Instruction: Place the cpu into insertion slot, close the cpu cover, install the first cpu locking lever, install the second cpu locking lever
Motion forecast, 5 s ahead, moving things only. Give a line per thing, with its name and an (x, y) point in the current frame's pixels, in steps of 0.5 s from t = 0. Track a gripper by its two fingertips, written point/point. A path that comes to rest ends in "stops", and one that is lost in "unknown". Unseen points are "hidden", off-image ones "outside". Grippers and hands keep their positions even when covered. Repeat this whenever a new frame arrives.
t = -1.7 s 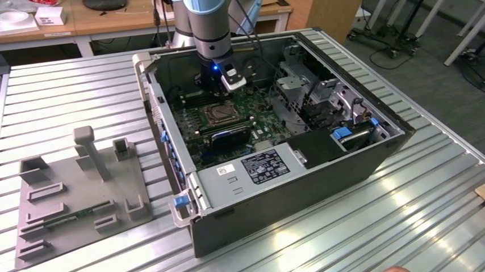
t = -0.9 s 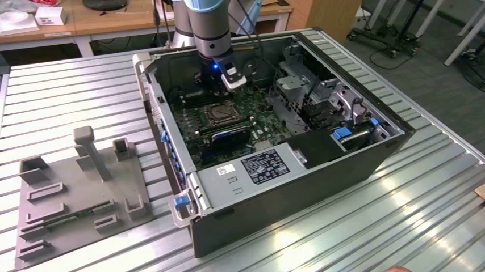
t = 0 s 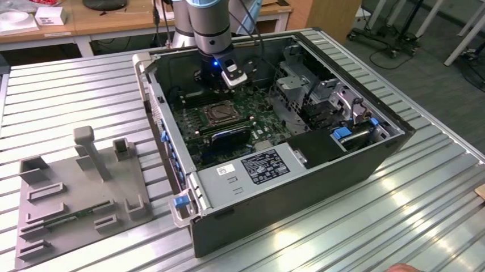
gripper: (224, 98)/(224, 98) (224, 100)/(224, 100) (224, 103)/(224, 103) (223, 104)/(223, 104) (223, 105)/(222, 105) (222, 106)/(222, 106) (221, 107)/(221, 107) (221, 109)/(221, 109) (222, 109)/(222, 109) (222, 107)/(222, 108) (222, 105)/(222, 105)

